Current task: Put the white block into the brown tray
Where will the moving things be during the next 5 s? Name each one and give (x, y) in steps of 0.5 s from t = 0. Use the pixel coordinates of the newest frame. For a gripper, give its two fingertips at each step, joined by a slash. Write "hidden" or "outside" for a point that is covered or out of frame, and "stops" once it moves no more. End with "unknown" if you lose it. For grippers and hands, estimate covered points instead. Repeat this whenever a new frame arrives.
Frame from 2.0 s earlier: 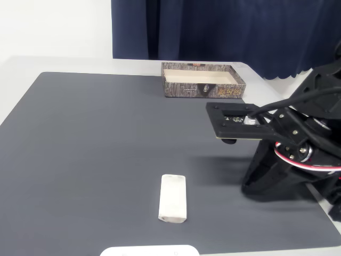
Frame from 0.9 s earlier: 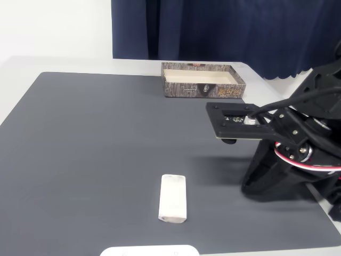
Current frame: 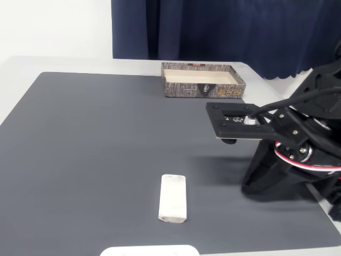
gripper: (254, 190)/(254, 190) (254, 190)/(254, 190) (255, 191)/(255, 192) (238, 179)/(238, 179) (217, 163)/(217, 163) (189, 166)/(189, 166) (173, 176)/(173, 176) (175, 183)/(175, 183) (186, 182)/(186, 182) (181, 181)/(181, 181) (180, 181)/(205, 183)

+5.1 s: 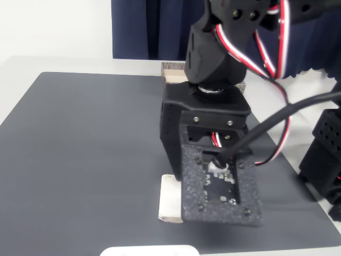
white block: (173, 198) (173, 198) hidden hidden hidden hidden hidden hidden (177, 129) (189, 96) (203, 79)
gripper: (179, 181)/(207, 182) (165, 185)/(203, 188) (160, 193)/(198, 195) (151, 196)/(189, 200) (148, 199)/(186, 202) (149, 201)/(172, 203) (161, 199)/(179, 201) (172, 175)/(188, 181) (167, 133)/(175, 143) (183, 92)/(183, 98) (201, 77)/(198, 81)

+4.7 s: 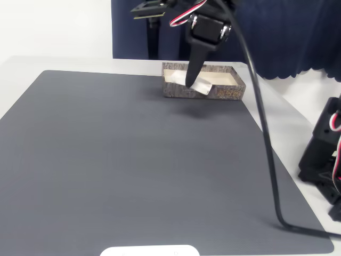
white block: (191, 82) (212, 76) (213, 61) (210, 69) (207, 76) (203, 80) stops
gripper: (189, 78)/(186, 83) (207, 73)/(205, 77) (207, 58)/(206, 64) (204, 64)/(207, 69) (199, 75)/(201, 81) (196, 76)/(199, 83) (198, 74)/(202, 86) (194, 68)/(194, 69) (177, 84)/(177, 84) (203, 129)/(203, 129) (236, 165)/(236, 165)

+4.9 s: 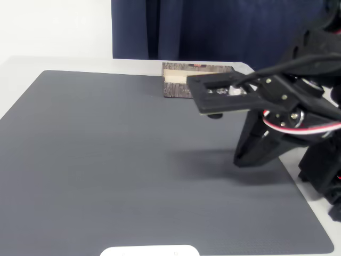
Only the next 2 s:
gripper: (236, 161)/(236, 161) (235, 180)/(235, 180) (246, 185)/(246, 185) (250, 186)/(250, 186) (251, 186)/(251, 186)

